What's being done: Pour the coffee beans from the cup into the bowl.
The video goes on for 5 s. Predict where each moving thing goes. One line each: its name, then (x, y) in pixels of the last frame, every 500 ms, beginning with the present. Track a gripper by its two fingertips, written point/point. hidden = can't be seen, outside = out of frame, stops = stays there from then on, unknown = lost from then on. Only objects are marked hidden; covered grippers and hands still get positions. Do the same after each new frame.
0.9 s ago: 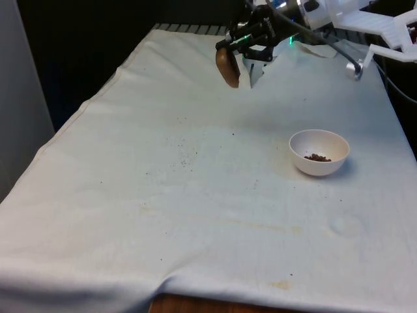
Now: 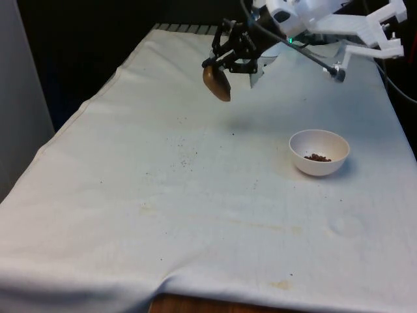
brown wooden cup: (217, 83) (211, 90) (206, 96) (201, 100) (198, 104) (196, 106) (195, 109) (193, 111) (193, 114) (193, 116) (194, 118)
black robot gripper: (203, 65)/(211, 70) (196, 74)/(205, 79) (189, 82)/(198, 87) (184, 88)/(193, 92) (180, 94)/(190, 97) (177, 98)/(188, 100) (175, 101)/(185, 104) (173, 105)/(183, 107) (172, 109)/(182, 109) (173, 112)/(183, 112) (174, 115)/(184, 114)

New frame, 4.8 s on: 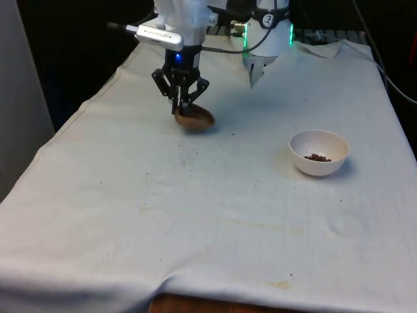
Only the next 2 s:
brown wooden cup: (194, 117) (196, 119) (197, 121) (196, 124) (196, 126)
black robot gripper: (173, 113)/(183, 113) (176, 117)/(185, 116) (174, 113)/(190, 113) (170, 105)/(197, 107) (166, 97)/(205, 100)

